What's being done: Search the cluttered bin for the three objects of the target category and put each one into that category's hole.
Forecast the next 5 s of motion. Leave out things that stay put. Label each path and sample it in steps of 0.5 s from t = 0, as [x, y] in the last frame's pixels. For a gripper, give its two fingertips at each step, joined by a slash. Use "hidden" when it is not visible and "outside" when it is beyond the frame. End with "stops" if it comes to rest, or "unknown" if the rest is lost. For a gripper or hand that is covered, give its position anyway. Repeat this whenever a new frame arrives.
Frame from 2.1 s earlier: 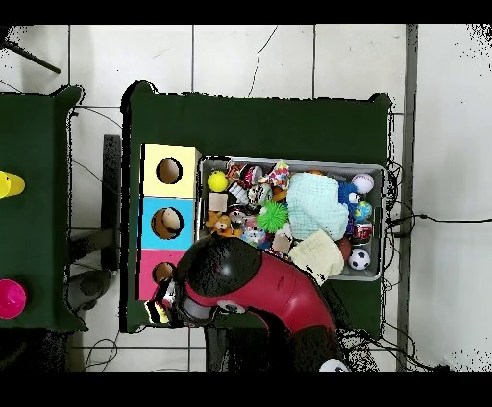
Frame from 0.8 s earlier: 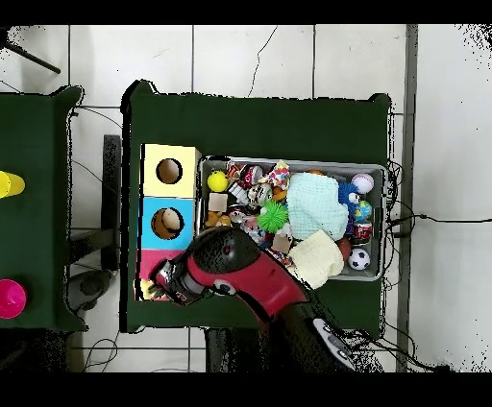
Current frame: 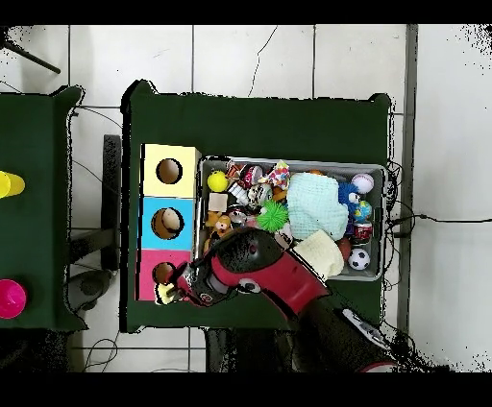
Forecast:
small yellow plush toy: [166, 293] [155, 289] [146, 286] [146, 288] [149, 293] [152, 291] [153, 288] [155, 282] [151, 274] [150, 270] [146, 267]
gripper: [175, 296]/[175, 296] [164, 292]/[164, 292] [154, 286]/[154, 286] [157, 290]/[157, 290] [160, 297]/[160, 297] [161, 293]/[161, 293] [164, 289]/[164, 289] [164, 283]/[164, 283] [160, 274]/[160, 274] [158, 273]/[158, 273] [155, 267]/[155, 267]

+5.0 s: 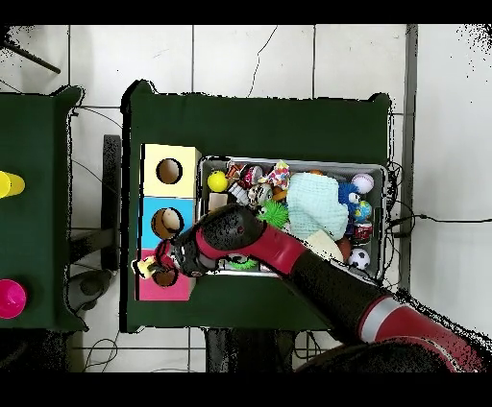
small yellow plush toy: [147, 267] [141, 262] [135, 260] [133, 259] [141, 264] [150, 268] [152, 269] [154, 269] [156, 267] [156, 276] [153, 286]
gripper: [156, 270]/[156, 270] [151, 263]/[151, 263] [145, 261]/[145, 261] [143, 259]/[143, 259] [148, 264]/[148, 264] [160, 271]/[160, 271] [162, 271]/[162, 271] [163, 271]/[163, 271] [165, 269]/[165, 269] [167, 273]/[167, 273] [164, 287]/[164, 287]

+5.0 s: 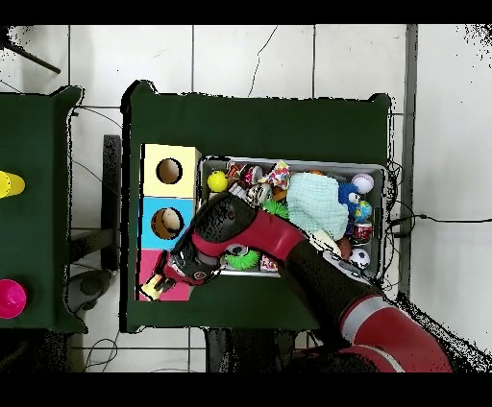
small yellow plush toy: [153, 287] [154, 289] [153, 289] [153, 286] [150, 286] [148, 290] [146, 305] [149, 310] [154, 307] [159, 298] [156, 290]
gripper: [164, 288]/[164, 288] [165, 290]/[165, 290] [164, 292]/[164, 292] [163, 287]/[163, 287] [161, 286]/[161, 286] [159, 292]/[159, 292] [158, 305]/[158, 305] [161, 311]/[161, 311] [165, 308]/[165, 308] [171, 298]/[171, 298] [169, 290]/[169, 290]

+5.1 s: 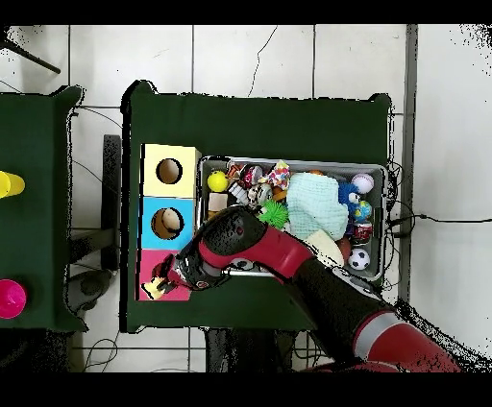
small yellow plush toy: [155, 288] [149, 278] [145, 270] [149, 271] [154, 276] [155, 277] [158, 276] [163, 272] stops
gripper: [166, 288]/[166, 288] [157, 278]/[157, 278] [155, 271]/[155, 271] [161, 273]/[161, 273] [164, 278]/[164, 278] [165, 278]/[165, 278] [166, 285]/[166, 285] [159, 299]/[173, 304] [158, 304]/[173, 309] [172, 310]/[187, 312] [188, 292]/[204, 293]

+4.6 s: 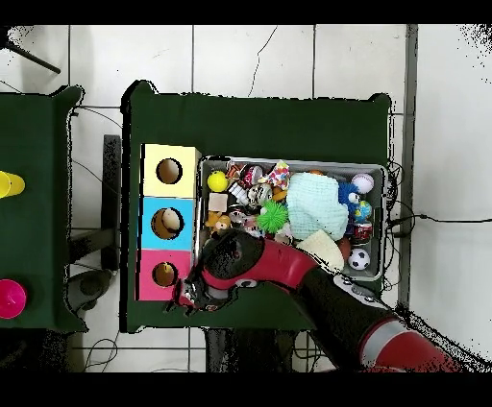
gripper: [175, 309]/[191, 311] [193, 280]/[208, 281] [204, 232]/[218, 230] [208, 218]/[223, 217] [217, 213]/[232, 211] [227, 212]/[242, 210] [227, 214]/[241, 212] [230, 212]/[244, 212] [228, 212]/[242, 213] [220, 214]/[234, 215] [206, 225]/[220, 225]

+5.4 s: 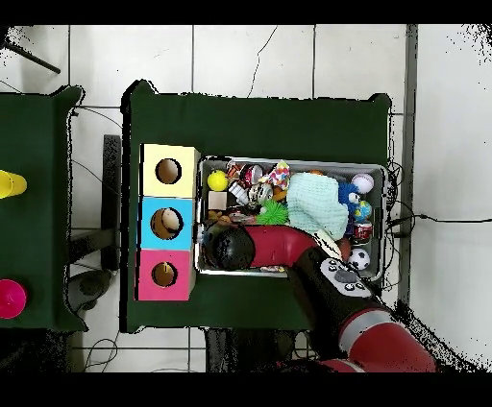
yellow plastic cup: [11, 184] [9, 186] [7, 188] [4, 182] [1, 177] hidden hidden hidden hidden hidden hidden
gripper: [203, 226]/[217, 226] [203, 226]/[217, 225] [205, 227]/[219, 226] [208, 227]/[223, 225] [212, 226]/[226, 224] [215, 222]/[229, 220] [215, 220]/[229, 218] [219, 218]/[229, 217] [229, 216]/[229, 216] [234, 220]/[234, 220] [230, 231]/[230, 231]

